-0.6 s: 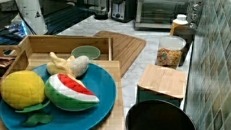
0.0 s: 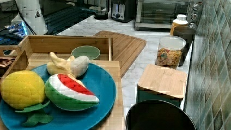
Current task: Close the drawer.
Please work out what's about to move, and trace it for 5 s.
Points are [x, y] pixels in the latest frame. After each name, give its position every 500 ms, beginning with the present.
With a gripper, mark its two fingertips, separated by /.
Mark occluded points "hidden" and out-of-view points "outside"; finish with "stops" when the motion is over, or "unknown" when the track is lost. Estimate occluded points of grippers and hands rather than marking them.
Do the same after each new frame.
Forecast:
wooden drawer: [65, 54] [65, 54] [65, 54] [65, 54] [65, 54] [65, 54] [65, 54] [65, 55] [65, 56] [64, 60] [64, 67]
black robot gripper: outside outside outside outside [102, 19]/[101, 16] [91, 29]/[91, 26] [80, 39]/[82, 36] [76, 40]/[78, 37] [72, 41]/[73, 38] [71, 45]/[72, 42] [72, 50]/[74, 47]

